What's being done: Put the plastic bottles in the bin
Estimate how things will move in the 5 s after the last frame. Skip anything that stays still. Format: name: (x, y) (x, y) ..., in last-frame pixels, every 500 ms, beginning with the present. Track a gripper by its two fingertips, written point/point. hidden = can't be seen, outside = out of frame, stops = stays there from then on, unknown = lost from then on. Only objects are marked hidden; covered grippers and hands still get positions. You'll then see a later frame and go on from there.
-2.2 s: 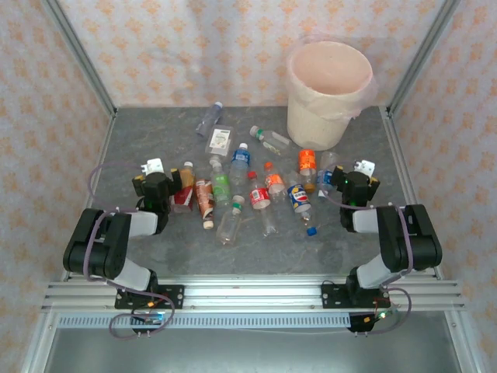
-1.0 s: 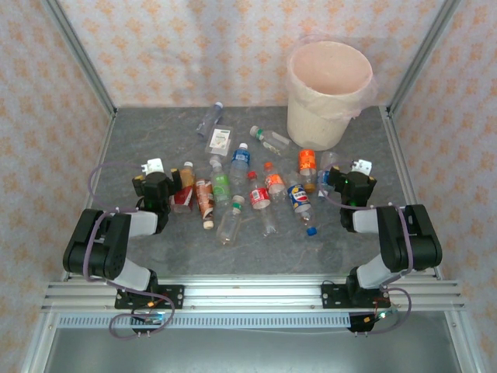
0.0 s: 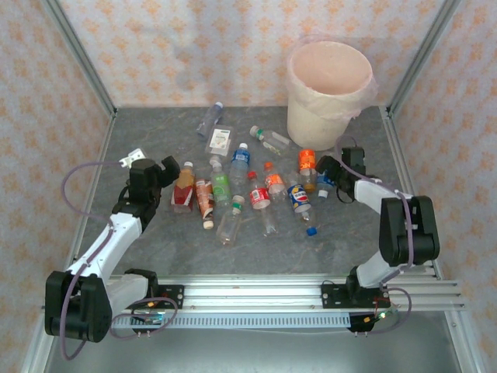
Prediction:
clear bottle with blue label: (326, 173) (330, 175) (326, 166) (320, 106) (323, 64) hidden hidden hidden hidden hidden hidden
bottle with red and gold label: (183, 190) (183, 190) (183, 190) (183, 190) (183, 190) (183, 190) (183, 190) (183, 190) (183, 190) (184, 189) (171, 168)
robot's left gripper: (144, 175)/(168, 161) (145, 178)/(169, 164) (144, 180)/(168, 164) (146, 185)/(169, 168) (144, 188)/(167, 171) (147, 195)/(170, 178) (155, 202)/(179, 187) (161, 208)/(186, 198) (167, 205)/(193, 199) (172, 202)/(193, 200) (163, 192)/(181, 189)
robot's right gripper: (323, 165)/(343, 179) (325, 166)/(340, 175) (326, 160)/(339, 167) (315, 92)/(330, 94) (320, 42)/(338, 47) (299, 49)/(317, 53) (294, 62)/(316, 68) (302, 89)/(332, 92) (300, 121)/(326, 127) (300, 121)/(324, 124) (305, 130)/(328, 137)

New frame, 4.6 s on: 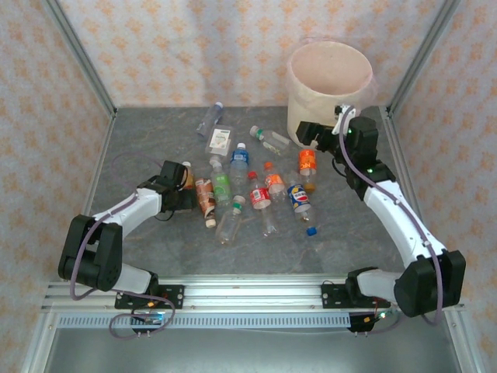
bottle with red and gold label: (184, 189) (168, 163) (229, 150) (258, 149) (268, 150) (274, 137) (291, 98) (315, 55) (324, 67) hidden hidden
robot's left gripper: (173, 202)/(191, 200) (161, 187)/(179, 184) (211, 170)/(227, 173) (246, 165)/(261, 174) (250, 163)/(265, 172) (241, 162)/(265, 176) (196, 162)/(225, 164) (165, 178)/(194, 172) (155, 183)/(183, 173) (155, 188)/(181, 175) (169, 190)/(195, 178)
robot's right gripper: (301, 123)/(325, 126) (303, 134)/(325, 142) (266, 141)/(280, 153) (258, 143)/(272, 153) (265, 143)/(275, 149) (271, 137)/(282, 141) (286, 91)/(300, 93) (313, 41)/(330, 43) (319, 59)/(336, 59) (303, 70)/(323, 71) (302, 71)/(326, 72)

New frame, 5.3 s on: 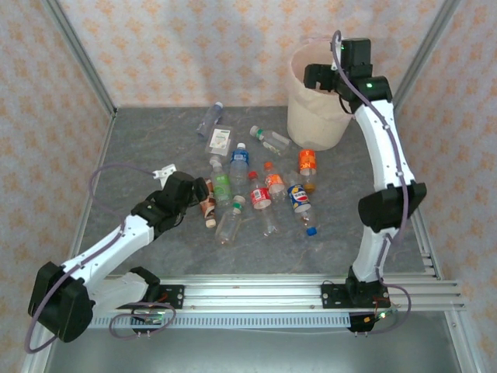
brown coffee bottle: (207, 201) (207, 201) (207, 201) (204, 198) (199, 190) (202, 179) (237, 158) (258, 154) (261, 155) (269, 151) (298, 117)
robot's left gripper: (173, 195)/(199, 184) (187, 211)/(210, 204) (197, 211)/(218, 208) (198, 216)/(214, 214) (198, 216)/(206, 215) (195, 199)/(204, 198) (239, 174)/(246, 177) (256, 172)/(261, 176) (257, 175)/(262, 178) (246, 168)/(265, 177) (205, 168)/(232, 168)
robot's right gripper: (311, 74)/(341, 75) (314, 86)/(344, 89) (298, 125)/(324, 123) (296, 127)/(322, 125) (296, 127)/(321, 126) (300, 133)/(324, 136) (262, 152)/(279, 152) (254, 141)/(268, 142) (253, 142)/(262, 143) (265, 141)/(271, 142) (299, 98)/(307, 100)

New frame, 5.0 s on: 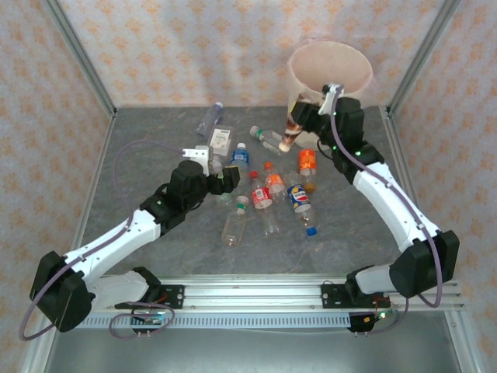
brown coffee bottle: (297, 120) (324, 64) (331, 67) hidden hidden hidden hidden hidden hidden hidden hidden
orange juice bottle with gold cap: (308, 170) (308, 170) (308, 170) (308, 170) (308, 170) (309, 170) (310, 170) (312, 170) (318, 171) (328, 170) (338, 149)
robot's left gripper: (208, 166)/(235, 168) (184, 178)/(213, 174) (172, 185)/(201, 179) (169, 188)/(198, 182) (170, 190)/(198, 183) (176, 192)/(203, 184) (175, 193)/(202, 182) (175, 193)/(201, 183) (177, 191)/(203, 181) (178, 192)/(204, 181) (177, 185)/(203, 173)
robot's right gripper: (295, 105)/(304, 106) (323, 50)/(333, 52) (333, 42)/(345, 44) (322, 71)/(344, 72) (327, 75)/(360, 77) (322, 121)/(351, 128) (302, 160)/(327, 168) (306, 166)/(328, 174) (311, 169)/(329, 177) (323, 174)/(337, 181) (328, 151)/(342, 159)

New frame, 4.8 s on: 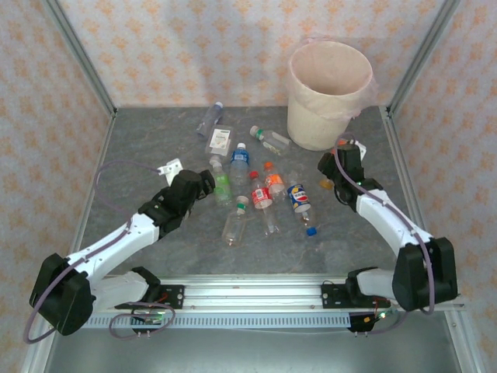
orange juice bottle with gold cap: (335, 164) (344, 120) (354, 75) (348, 71) (331, 94) hidden hidden hidden hidden hidden hidden
bottle with lime green label: (221, 185) (221, 185) (221, 185) (221, 185) (221, 185) (221, 185) (221, 185) hidden hidden hidden (233, 158)
robot's left gripper: (178, 186)/(204, 175) (176, 183)/(201, 170) (167, 187)/(191, 171) (152, 195)/(174, 177) (160, 195)/(183, 179) (171, 192)/(196, 179) (194, 193)/(220, 185) (207, 194)/(234, 190) (211, 194)/(233, 192) (212, 193)/(228, 191) (218, 173)/(233, 175)
robot's right gripper: (327, 160)/(341, 167) (341, 99)/(356, 107) (350, 51)/(366, 58) (353, 48)/(370, 50) (346, 57)/(372, 58) (354, 67)/(384, 70) (337, 91)/(365, 101) (332, 109)/(356, 120) (330, 112)/(353, 123) (318, 116)/(342, 126) (284, 127)/(306, 131)

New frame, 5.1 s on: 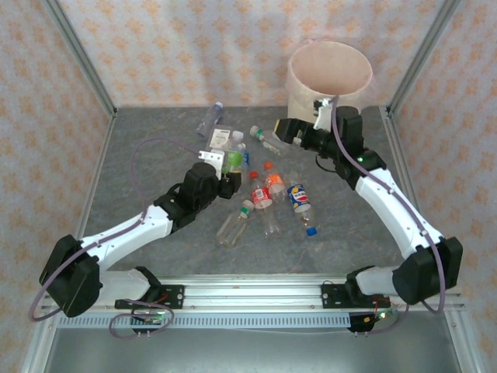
bottle with lime green label: (233, 158) (247, 145) (250, 143) (253, 142) (275, 116) (300, 62) hidden hidden (327, 89) hidden hidden
robot's left gripper: (223, 169)/(237, 172) (237, 156)/(250, 163) (240, 155)/(253, 161) (237, 149)/(259, 158) (217, 156)/(245, 163) (180, 170)/(209, 167) (170, 178)/(197, 172) (170, 181)/(196, 172) (175, 182)/(202, 174) (178, 185)/(205, 178) (178, 186)/(205, 179)
robot's right gripper: (277, 125)/(298, 130) (248, 135)/(267, 139) (239, 138)/(254, 143) (244, 139)/(255, 142) (268, 116)/(280, 118) (293, 54)/(309, 56) (321, 30)/(339, 33) (329, 41)/(350, 44) (328, 42)/(357, 45) (337, 32)/(371, 39) (309, 115)/(338, 120)

